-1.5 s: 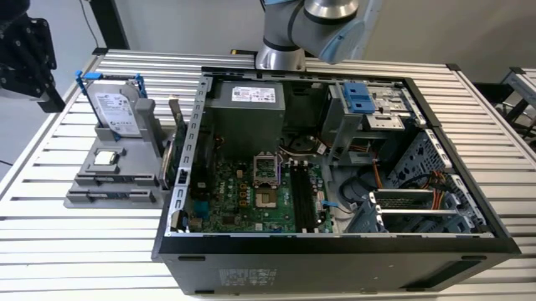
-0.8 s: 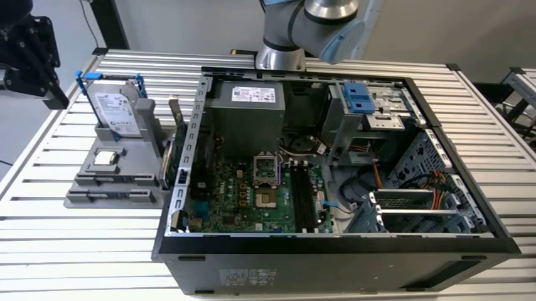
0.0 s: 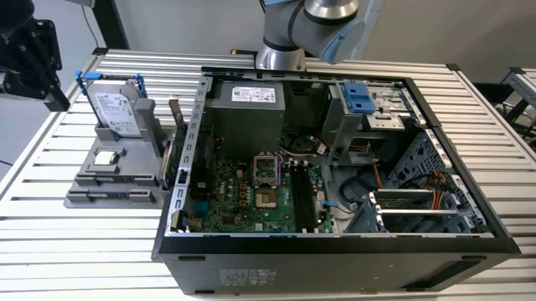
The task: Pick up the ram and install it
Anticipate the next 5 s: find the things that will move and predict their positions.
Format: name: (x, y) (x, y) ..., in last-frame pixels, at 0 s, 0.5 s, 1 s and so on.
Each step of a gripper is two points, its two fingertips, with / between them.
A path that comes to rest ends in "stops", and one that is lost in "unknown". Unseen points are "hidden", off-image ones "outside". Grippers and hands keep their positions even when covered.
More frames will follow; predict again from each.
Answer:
gripper: (61, 107)/(61, 107) (66, 78)/(43, 125) (65, 78)/(43, 125) (65, 78)/(43, 125) (65, 78)/(42, 125) (67, 80)/(44, 127) (71, 86)/(50, 132) (74, 90)/(54, 136) (78, 95)/(58, 141) (80, 99)/(61, 145) (82, 103)/(64, 149)

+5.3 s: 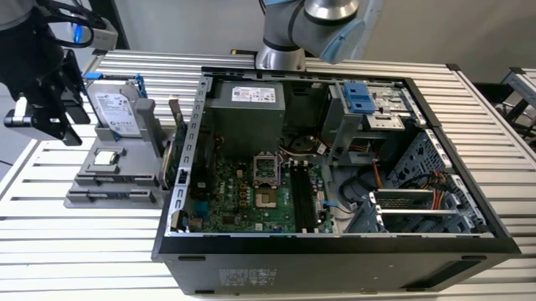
gripper: (83, 105)/(65, 151) (85, 109)/(68, 154) (88, 113)/(71, 158) (90, 117)/(74, 162) (93, 122)/(77, 166) (96, 125)/(80, 170) (97, 128)/(81, 172) (98, 130)/(82, 174) (100, 133)/(84, 177) (102, 136)/(86, 180) (106, 141)/(90, 184)

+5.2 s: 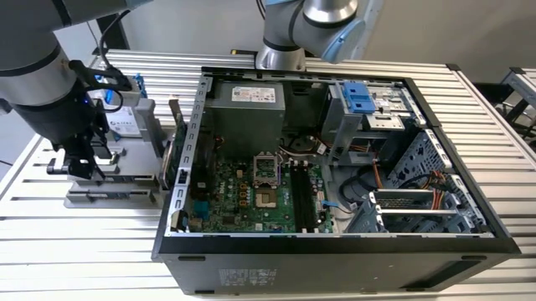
gripper: (106, 143)/(91, 187) (107, 146)/(92, 190) (108, 147)/(92, 191) (109, 151)/(94, 195) (110, 155)/(96, 199) (112, 159)/(98, 203) (113, 162)/(99, 206) (115, 169)/(102, 212) (115, 169)/(102, 212) (111, 193)/(111, 193) (111, 193)/(111, 193)

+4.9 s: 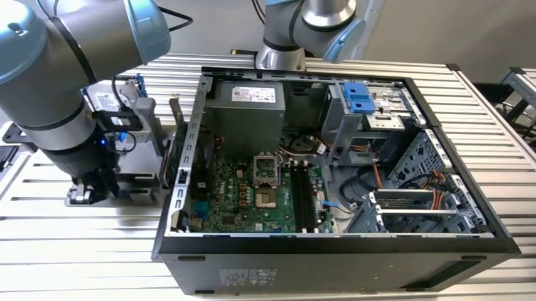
RAM stick: (111, 193) (111, 192) (110, 190) (108, 186) (106, 183) (103, 179) (101, 176) (98, 169) (95, 163) (92, 156) (89, 151)
gripper: (111, 193)/(111, 193) (111, 193)/(111, 193) (111, 193)/(111, 193) (111, 193)/(111, 193) (111, 191)/(111, 191) (106, 184)/(106, 184) (103, 178)/(103, 178) (99, 170)/(99, 170) (95, 162)/(95, 162) (90, 154)/(90, 154) (90, 153)/(90, 153)

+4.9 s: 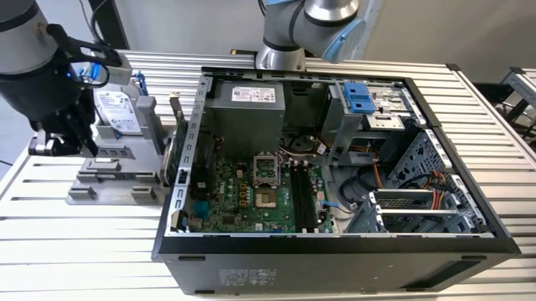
RAM stick: (90, 151) (88, 149) (86, 147) (84, 142) (81, 137) (78, 132) (76, 130) (73, 126) (69, 121) (65, 113) (64, 110)
gripper: (90, 153)/(90, 153) (90, 152)/(90, 152) (87, 147)/(87, 147) (84, 142)/(84, 142) (81, 138)/(81, 138) (78, 133)/(78, 133) (76, 130)/(76, 130) (74, 127)/(74, 127) (70, 121)/(70, 121) (65, 113)/(65, 113) (63, 110)/(63, 110)

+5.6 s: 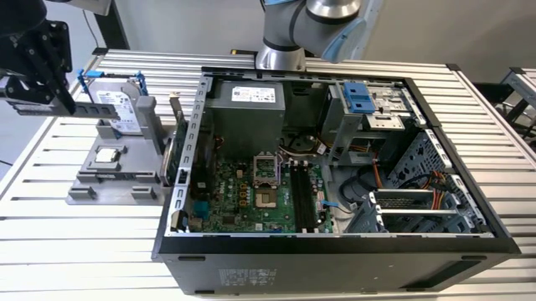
RAM stick: (67, 110) (76, 110) (85, 110) (96, 110) (107, 110) (118, 110) (133, 111) (148, 111) (163, 111) (176, 111) (189, 112)
gripper: (66, 110)/(66, 110) (76, 110)/(76, 110) (86, 110)/(86, 110) (96, 110)/(96, 110) (106, 111)/(106, 111) (119, 111)/(119, 111) (135, 111)/(135, 111) (152, 112)/(152, 112) (167, 112)/(167, 112) (180, 112)/(180, 112) (191, 112)/(191, 112)

